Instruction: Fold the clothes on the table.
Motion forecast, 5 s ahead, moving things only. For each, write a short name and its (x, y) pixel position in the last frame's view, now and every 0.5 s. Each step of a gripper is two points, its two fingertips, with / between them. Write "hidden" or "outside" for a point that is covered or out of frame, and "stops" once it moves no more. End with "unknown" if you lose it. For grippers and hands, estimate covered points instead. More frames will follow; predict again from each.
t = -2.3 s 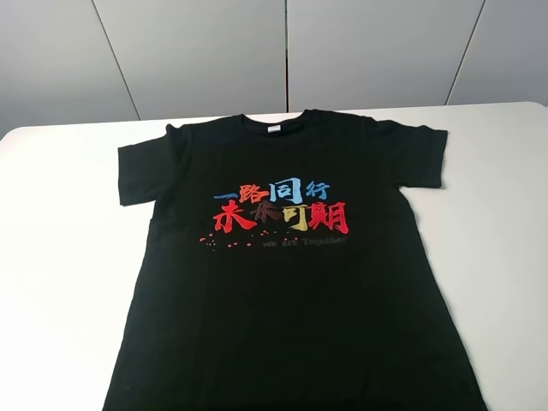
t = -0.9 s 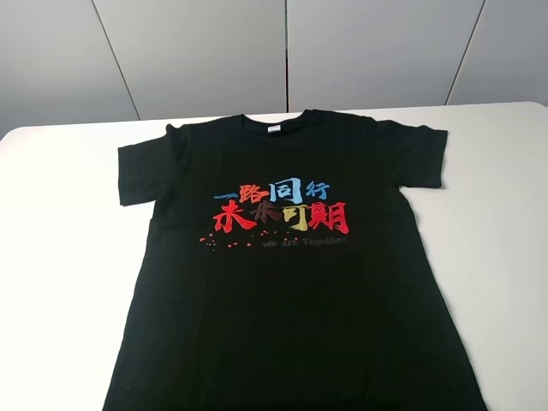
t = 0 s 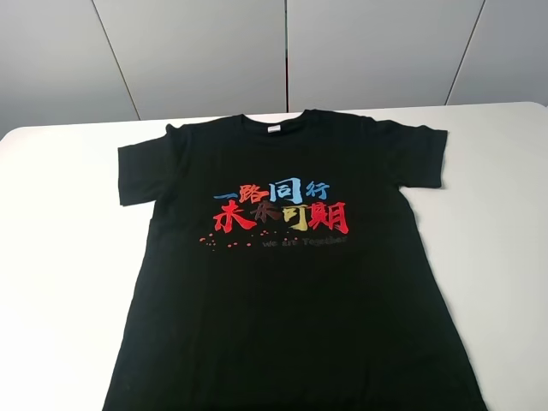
black printed T-shirt: (289, 266) (289, 266) (289, 266) (289, 266) (289, 266) (289, 266) (289, 266) (289, 266) (282, 266) (276, 265) (276, 265)
left gripper: outside outside outside (127, 149)/(130, 144) (157, 200)/(166, 197) (160, 221)/(171, 218) (165, 236)/(177, 233) (165, 239)/(177, 236) (167, 238)/(175, 235) (168, 236)/(175, 233) (170, 232)/(181, 229)
right gripper: outside outside outside (454, 153)/(459, 161) (411, 180)/(417, 186) (396, 193)/(403, 199) (393, 195)/(400, 202) (392, 193)/(399, 200) (391, 192)/(398, 199) (388, 195)/(396, 201) (380, 206)/(388, 212)

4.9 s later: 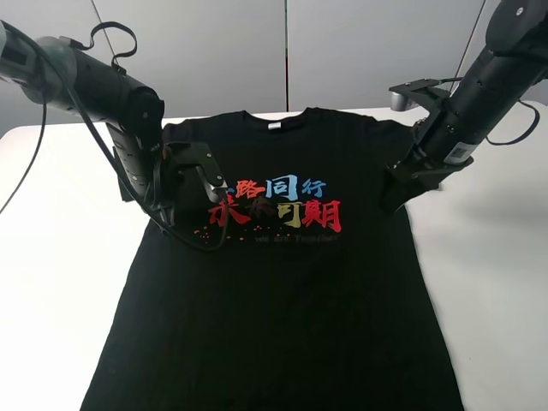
black printed T-shirt: (276, 265) (276, 265) (276, 265) (276, 265) (275, 265) (269, 264) (259, 255) (259, 255) (259, 255) (260, 255) (265, 252)
left gripper: (170, 235)/(181, 232) (171, 222)/(183, 218) (172, 218)/(185, 214) (173, 228)/(186, 224) (174, 236)/(187, 232) (178, 232)/(186, 230) (180, 223)/(185, 221) (178, 223)/(182, 221) (178, 223)/(182, 221) (178, 223)/(182, 221) (180, 218)/(185, 216)
right gripper: (381, 206)/(389, 212) (377, 206)/(384, 212) (373, 205)/(381, 211) (369, 203)/(377, 208) (366, 201)/(374, 206) (366, 200)/(374, 205) (366, 202)/(374, 207) (358, 220)/(367, 225) (351, 235)/(360, 240) (355, 234)/(363, 237) (362, 219)/(367, 222)

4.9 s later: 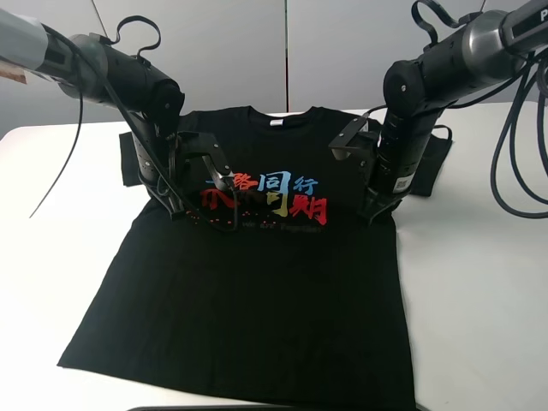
black printed T-shirt: (261, 256) (287, 234) (298, 169) (305, 116) (314, 104) (296, 167) (295, 206) (301, 204) (308, 195) (309, 188) (313, 201)
left gripper: (178, 223)/(182, 221) (193, 193)/(197, 190) (193, 125)/(198, 123) (183, 73)/(188, 70) (163, 62)/(167, 60) (110, 154)/(114, 151) (111, 206)/(116, 203) (142, 196)/(146, 193) (179, 184)/(182, 180) (186, 176)/(190, 172) (186, 175)/(191, 172)
right gripper: (360, 225)/(366, 228) (367, 189)/(372, 191) (379, 115)/(384, 118) (401, 65)/(406, 68) (440, 71)/(446, 75) (444, 140)/(450, 144) (433, 184)/(439, 188) (423, 182)/(429, 186) (410, 174)/(415, 176) (402, 164)/(407, 167) (385, 176)/(397, 178)

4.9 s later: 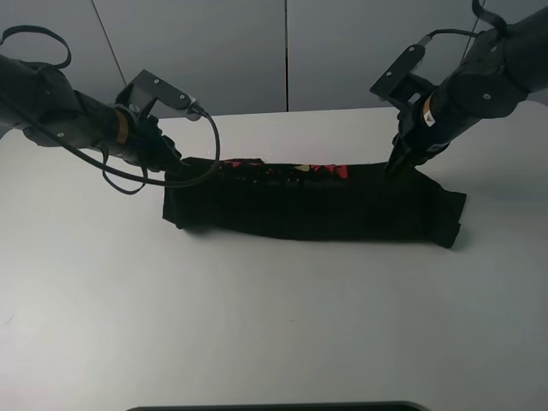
black printed T-shirt: (313, 201) (314, 201) (314, 201) (314, 201) (313, 201) (311, 201) (309, 201) (307, 201) (304, 200) (299, 197) (304, 195)
left gripper: (188, 176)/(192, 172) (174, 171)/(186, 171) (161, 166)/(184, 168) (149, 162)/(189, 164) (141, 178)/(182, 179) (134, 194)/(175, 193) (134, 201)/(173, 198) (134, 200)/(173, 197) (134, 199)/(173, 197) (134, 199)/(173, 196) (141, 184)/(181, 182)
right gripper: (384, 176)/(390, 178) (390, 181)/(433, 180) (395, 187)/(465, 182) (395, 191)/(464, 187) (394, 194)/(464, 190) (393, 196)/(463, 193) (389, 202)/(457, 201) (384, 213)/(448, 217) (386, 215)/(433, 219) (394, 212)/(404, 213) (403, 203)/(410, 205)

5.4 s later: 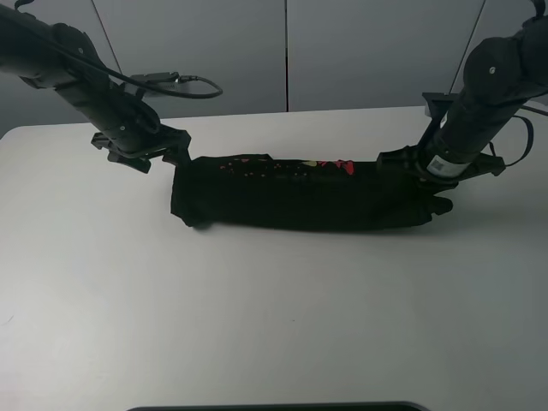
black printed T-shirt: (308, 193) (314, 194) (370, 193) (352, 191) (325, 184) (307, 184) (296, 186) stops
left gripper: (147, 172)/(188, 170) (156, 157)/(195, 156) (136, 158)/(175, 157) (134, 156)/(174, 154) (134, 156)/(174, 154) (134, 156)/(174, 154) (134, 155)/(174, 153) (134, 155)/(174, 153) (142, 161)/(181, 161) (211, 141)/(253, 147) (235, 165)/(277, 174)
right gripper: (409, 196)/(416, 198) (414, 198)/(421, 199) (481, 180)/(488, 181) (433, 150)/(440, 153) (344, 143)/(351, 146) (284, 160)/(290, 163) (256, 162)/(264, 165) (240, 154)/(288, 156) (313, 158)/(365, 142) (383, 179)/(444, 160) (391, 186)/(454, 169)

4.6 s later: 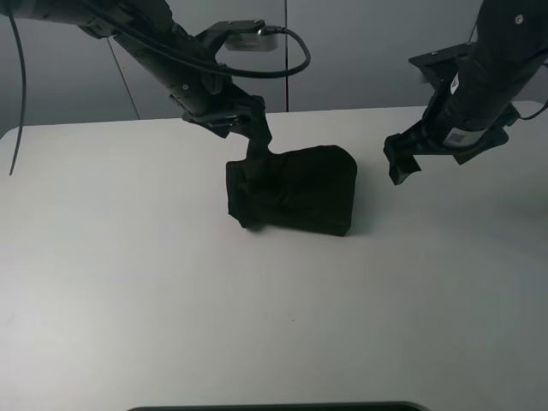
left gripper: (225, 137)/(268, 145) (238, 172)/(279, 181) (201, 160)/(246, 171) (180, 149)/(224, 162) (150, 106)/(200, 118) (79, 124)/(120, 133) (0, 188)/(24, 193) outside outside outside outside
right gripper: (397, 183)/(460, 164) (389, 187)/(452, 171) (389, 187)/(452, 171) (389, 187)/(452, 171) (408, 157)/(480, 139) outside outside outside outside outside outside

